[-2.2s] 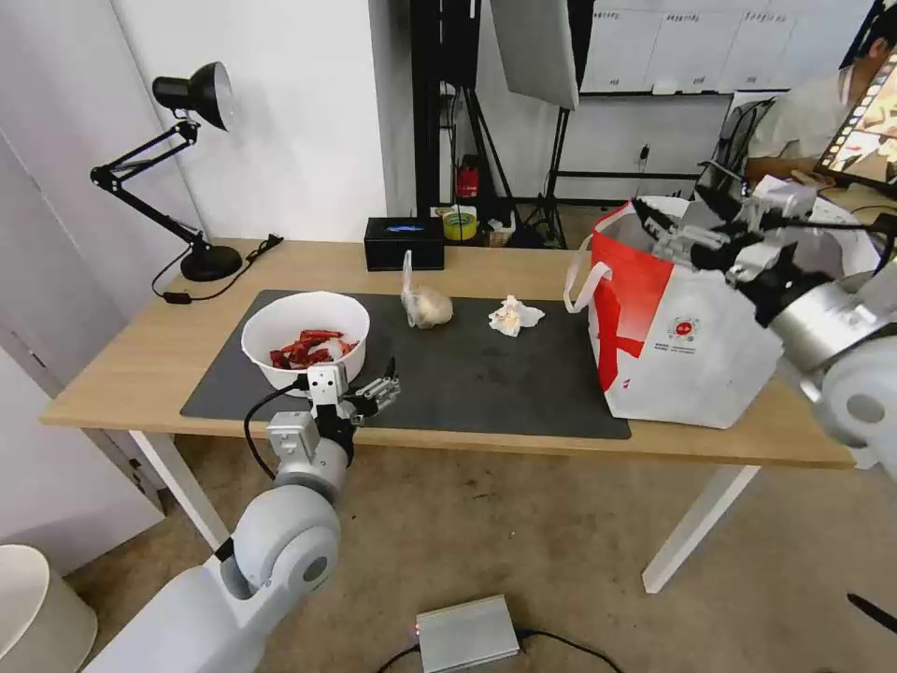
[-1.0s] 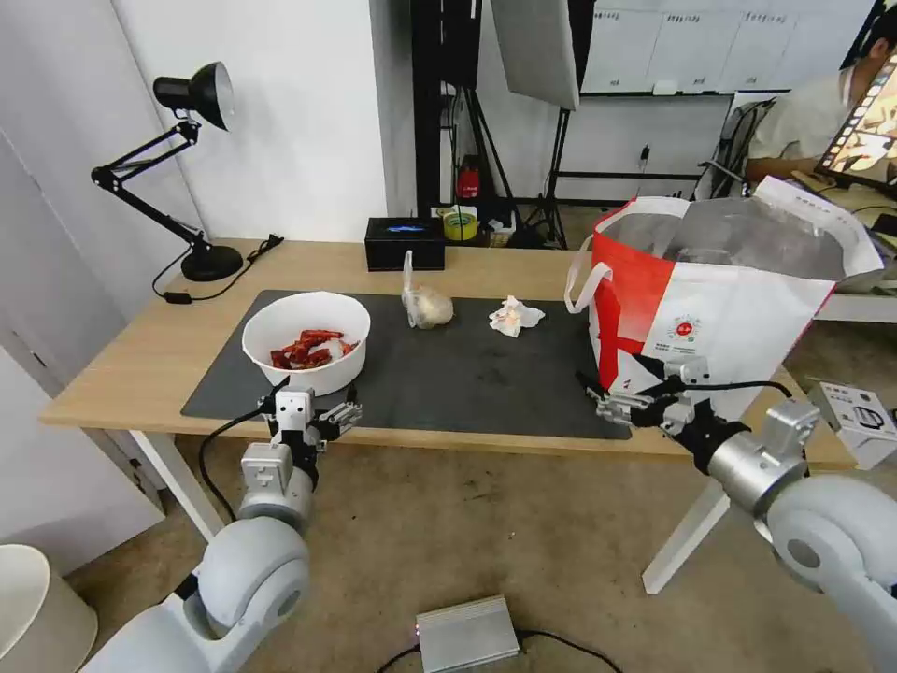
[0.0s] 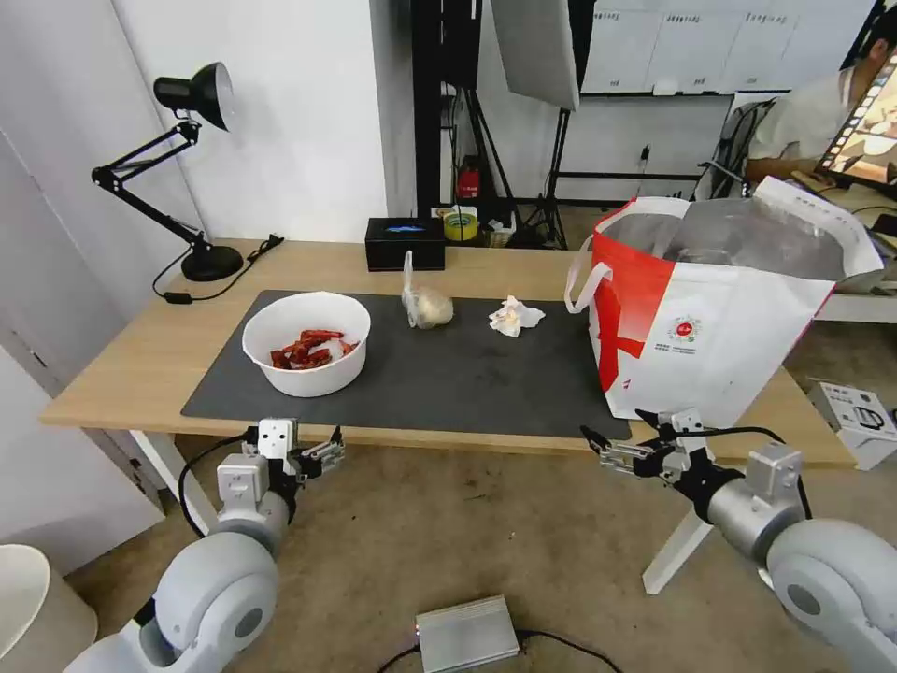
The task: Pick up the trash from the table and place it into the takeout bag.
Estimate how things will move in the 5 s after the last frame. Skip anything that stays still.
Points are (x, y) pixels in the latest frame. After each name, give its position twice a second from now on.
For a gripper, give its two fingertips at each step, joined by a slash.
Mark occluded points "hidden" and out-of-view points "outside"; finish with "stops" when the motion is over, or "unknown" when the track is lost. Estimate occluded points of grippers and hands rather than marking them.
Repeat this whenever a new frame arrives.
robot's right gripper: (638, 414)/(583, 431) (642, 423)/(587, 441) (641, 428)/(586, 445) (623, 407)/(570, 425) (603, 365)/(552, 378) (575, 342)/(524, 350) (551, 324)/(498, 332) (546, 315)/(493, 320) (541, 301)/(489, 306) (550, 295)/(500, 298) (543, 299)/(494, 300)

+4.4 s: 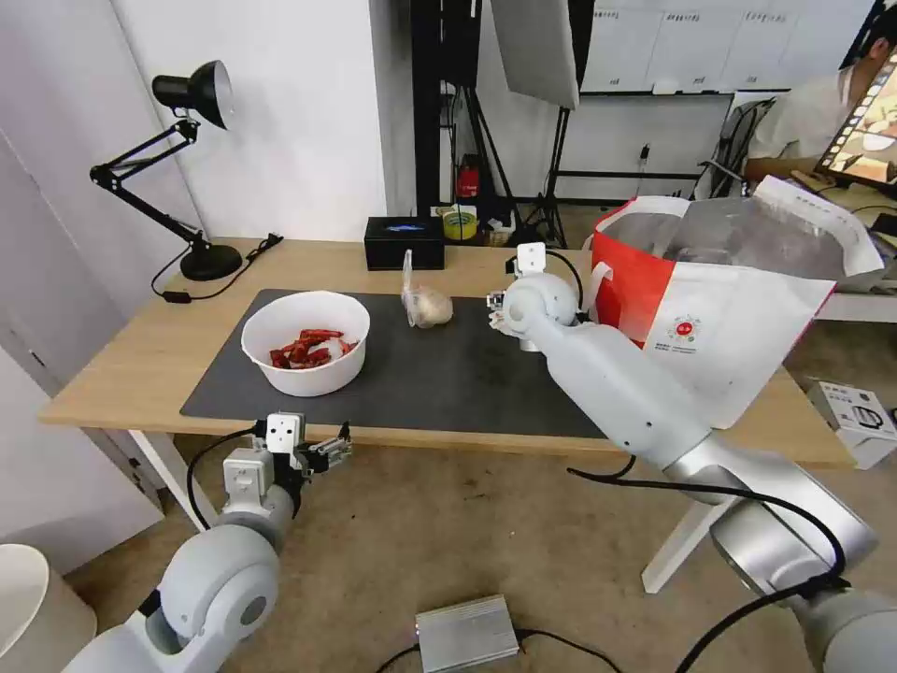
crumpled white tissue: (514, 316) hidden hidden hidden hidden hidden hidden hidden hidden (481, 223) (551, 170)
robot's right gripper: (550, 294)/(499, 298) (543, 298)/(494, 300) (543, 305)/(494, 305) (538, 309)/(491, 308) (536, 316)/(490, 314) (524, 321)/(497, 319) (517, 324)/(515, 324) (509, 312)/(509, 312) (494, 284)/(494, 284) (471, 254)/(471, 254) (534, 171)/(533, 171)

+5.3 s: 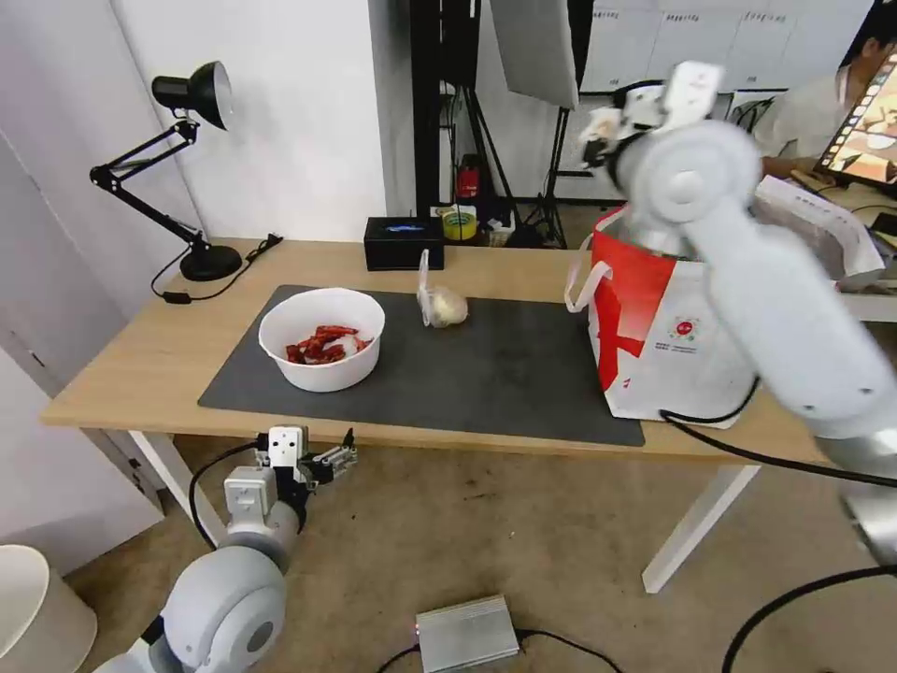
crumpled white tissue: (604, 130) (719, 161) (733, 216) hidden hidden hidden hidden hidden hidden hidden hidden
robot's left gripper: (287, 430)/(352, 431) (290, 428)/(356, 430) (294, 427)/(360, 430) (294, 427)/(360, 430) (294, 424)/(359, 427) (288, 421)/(355, 424) (280, 415)/(347, 417) (274, 418)/(341, 419) (271, 422)/(338, 423) (263, 423)/(331, 423) (263, 421)/(331, 421)
robot's right gripper: (597, 147)/(597, 147) (710, 181)/(710, 181) (729, 241)/(728, 241) (743, 243)/(714, 236) (757, 233)/(692, 217) (691, 153)/(628, 147) (631, 273)/(569, 290) (633, 369)/(571, 382) (633, 402)/(572, 418) (635, 441)/(573, 455) (625, 432)/(565, 446)

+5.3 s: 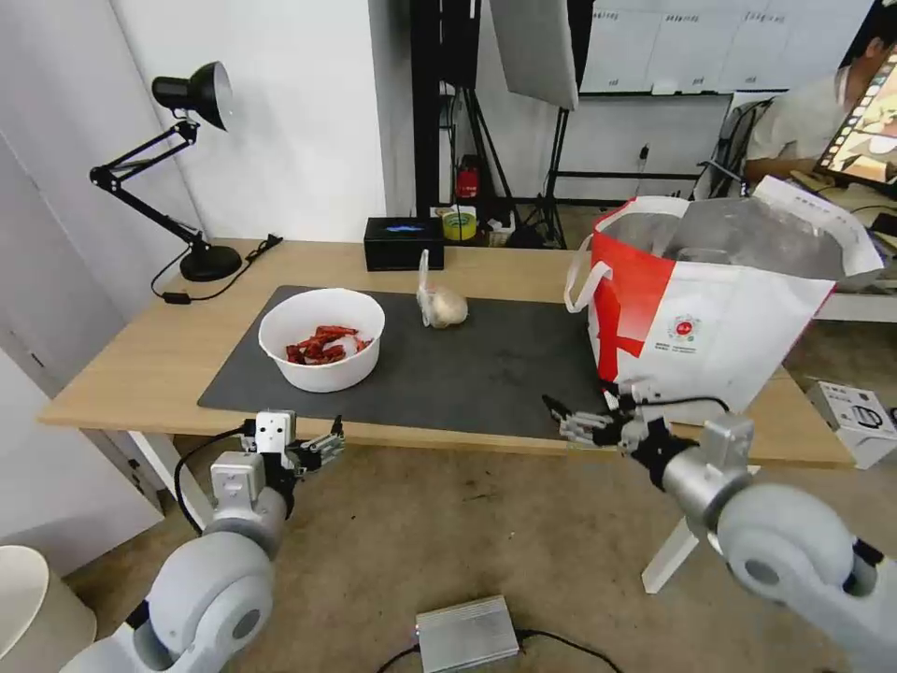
bun in clear plastic bag: (442, 300) (442, 300) (442, 300) (442, 300) (442, 300) (442, 300) (442, 299) (443, 296) (449, 277) (464, 237) (479, 198)
robot's left gripper: (273, 416)/(340, 418) (273, 420)/(340, 421) (273, 424)/(340, 425) (273, 428)/(340, 429) stops
robot's right gripper: (600, 384)/(545, 401) (554, 325)/(504, 341) (517, 297)/(470, 313) (477, 280)/(433, 295) (462, 275)/(419, 290) (458, 288)/(417, 305) (463, 306)/(422, 321) (459, 306)/(429, 316) (451, 304)/(442, 307) (455, 283)/(453, 283) (485, 217)/(482, 218)

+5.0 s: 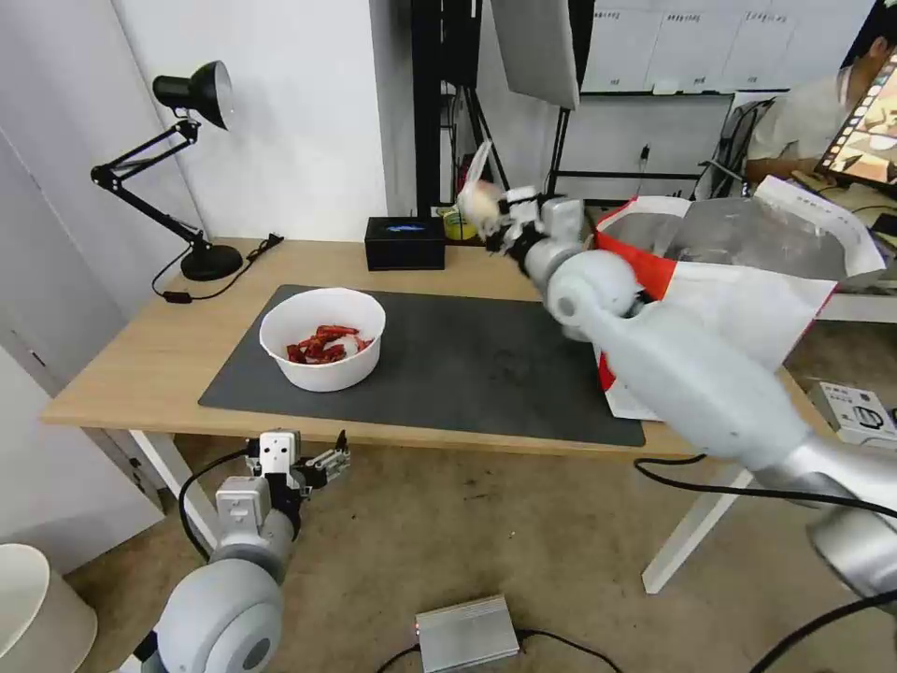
bun in clear plastic bag: (479, 198) (554, 144) (663, 155) (704, 182) hidden hidden hidden hidden hidden hidden hidden
robot's right gripper: (485, 217)/(482, 218) (554, 171)/(551, 172) (664, 181)/(661, 181) (708, 216)/(706, 216) (714, 231)/(709, 230) (742, 237)/(694, 232) (746, 206)/(673, 199) (661, 172)/(597, 184) (608, 324)/(548, 347) (607, 409)/(549, 432) (631, 448)/(568, 459)

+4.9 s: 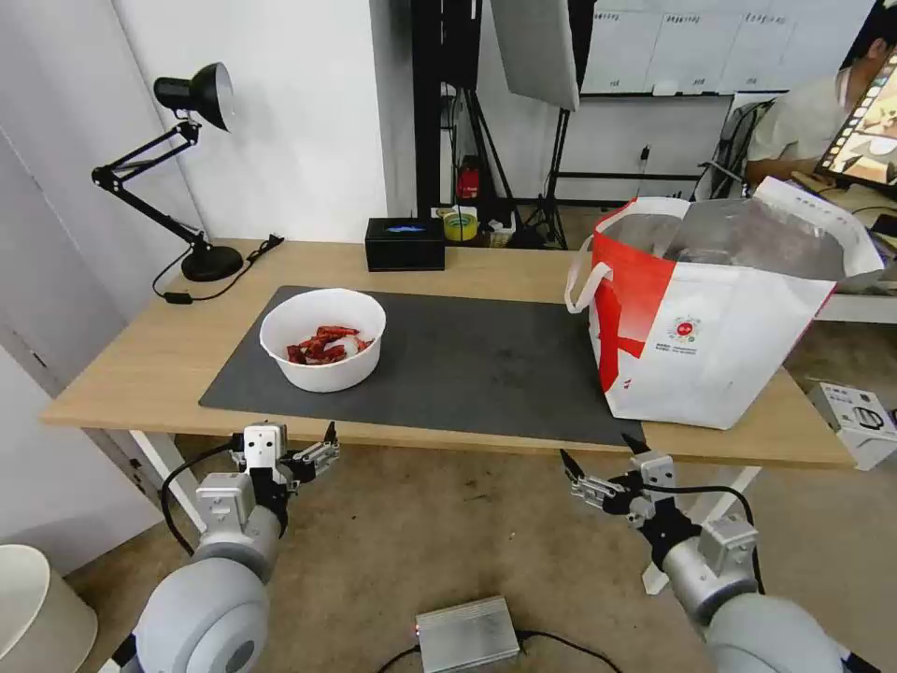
white bowl with red food scraps: (322, 339) (322, 339) (322, 339) (322, 339) (322, 339) (322, 339) (322, 339) (316, 341) (325, 325) (345, 296) (366, 268)
robot's left gripper: (264, 425)/(334, 424) (264, 425)/(334, 424) (262, 422)/(331, 420) (218, 372)/(286, 360) (218, 348)/(279, 332) (233, 336)/(290, 322) (229, 350)/(284, 338) (252, 353)/(282, 346) (269, 347)/(270, 347) (271, 315)/(271, 315) (299, 251)/(299, 251)
robot's right gripper: (625, 440)/(564, 455) (633, 462)/(570, 472) stops

